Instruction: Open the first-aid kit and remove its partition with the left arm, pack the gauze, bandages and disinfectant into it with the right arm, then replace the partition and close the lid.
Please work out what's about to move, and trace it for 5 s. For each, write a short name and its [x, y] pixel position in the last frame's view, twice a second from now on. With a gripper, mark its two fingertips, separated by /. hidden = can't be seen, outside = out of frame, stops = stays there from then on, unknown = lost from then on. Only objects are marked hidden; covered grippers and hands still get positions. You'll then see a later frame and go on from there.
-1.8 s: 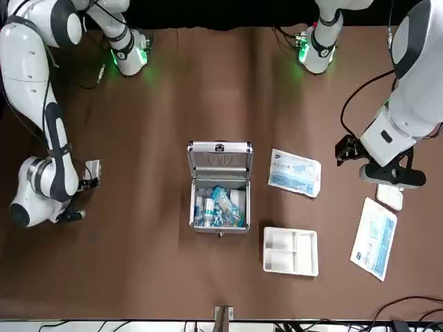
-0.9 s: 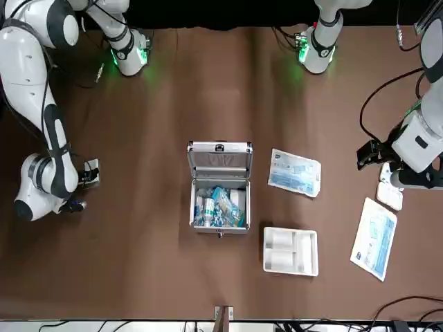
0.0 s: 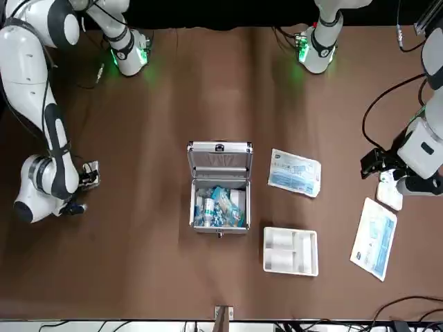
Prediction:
small white gauze packet: [90, 175] [91, 176] [95, 177] [121, 182] [161, 182] [208, 193] [220, 198] [223, 201] [227, 205] stops
left gripper: [96, 179]/[96, 172] [93, 180]/[93, 175] [96, 180]/[95, 176] [121, 186]/[121, 181] [161, 184]/[161, 179] [205, 195]/[205, 191] [212, 200]/[212, 195] [212, 203]/[212, 197] [211, 206]/[211, 200] [150, 205]/[150, 200] [92, 200]/[92, 195]

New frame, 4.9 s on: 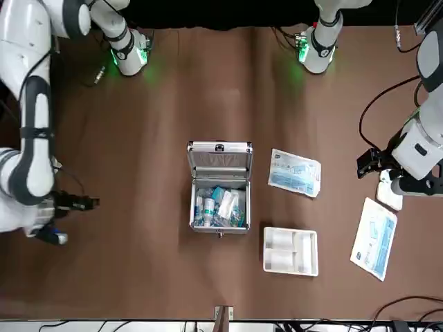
left gripper: [99, 205]/[99, 200] [74, 189]/[74, 183] [48, 172]/[48, 167] [48, 172]/[48, 166] [51, 175]/[52, 168] [55, 177]/[56, 169] [58, 176]/[60, 168] [59, 178]/[57, 168] [59, 181]/[54, 168] stops

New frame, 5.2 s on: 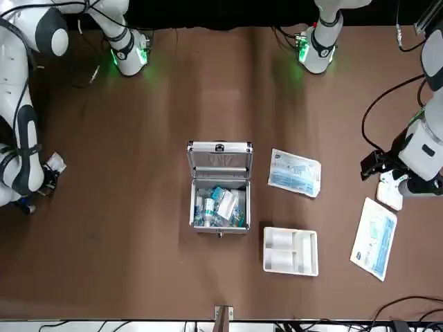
clear-wrapped white bandage packet: [53, 169] [56, 172] [78, 184] [124, 197] [169, 207] [199, 209] [214, 207] [219, 208] stops
left gripper: [59, 176]/[54, 171] [61, 179]/[57, 175] [84, 191]/[80, 187] [129, 202]/[128, 198] [174, 208]/[174, 204] [206, 205]/[205, 201] [222, 200]/[221, 195] [229, 200]/[229, 193] [232, 198]/[231, 189] [205, 197]/[204, 190] [146, 196]/[146, 190]
right gripper: [362, 180]/[366, 177] [362, 180]/[366, 177] [361, 179]/[365, 176] [360, 179]/[365, 176] [358, 179]/[362, 176] [353, 178]/[358, 176] [350, 178]/[355, 175] [337, 189]/[342, 187] [316, 210]/[321, 209] [294, 232]/[300, 231] [285, 240]/[292, 241]

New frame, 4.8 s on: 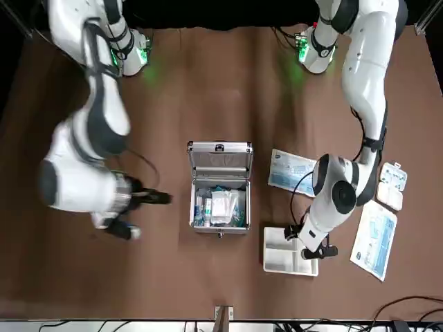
white plastic partition tray: [291, 251] [291, 251] [291, 251] [291, 251] [291, 251] [290, 252] [294, 255] [300, 255] [287, 247] [264, 233] [239, 216]
left gripper: [171, 201]/[171, 196] [109, 187]/[109, 182] [69, 170]/[69, 164] [66, 153]/[66, 146] [56, 132]/[57, 126] [56, 128]/[57, 122] [55, 127]/[55, 120] stops
right gripper: [286, 239]/[292, 239] [284, 242]/[293, 243] [283, 244]/[293, 246] [286, 244]/[293, 246] [289, 244]/[292, 246] [289, 245]/[293, 247] [293, 248]/[297, 249] [300, 246]/[303, 247] [287, 237]/[291, 239] [264, 224]/[267, 225] [239, 208]/[243, 209]

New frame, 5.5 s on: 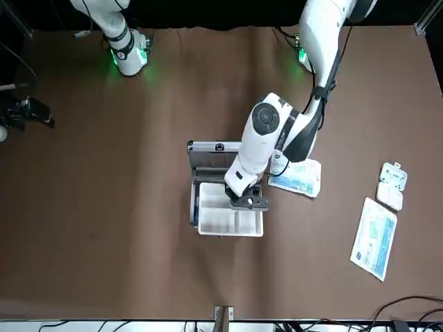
white plastic partition tray: [230, 210] [225, 205] [223, 205] stops
left gripper: [53, 127]/[54, 122] [50, 132]/[51, 126] stops
right gripper: [231, 201]/[235, 203] [225, 196]/[229, 198] [223, 197]/[226, 199] [220, 195]/[223, 197] [219, 197]/[223, 198] [218, 198]/[222, 199] [216, 198]/[224, 200] [216, 202]/[227, 204] [221, 190]/[233, 191] [228, 157]/[240, 158] [222, 153]/[233, 154]

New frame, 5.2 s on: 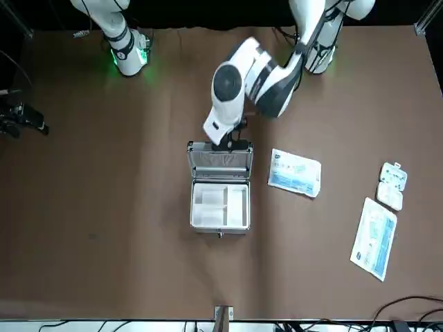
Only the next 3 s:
silver first-aid case with hinged lid: [220, 187] [220, 198] [220, 205] stops
right gripper: [219, 151]/[230, 152] [214, 168]/[226, 170] [220, 173]/[230, 175] [263, 166]/[271, 166] [305, 159]/[311, 158] [329, 155]/[333, 153] [340, 152]/[345, 150]

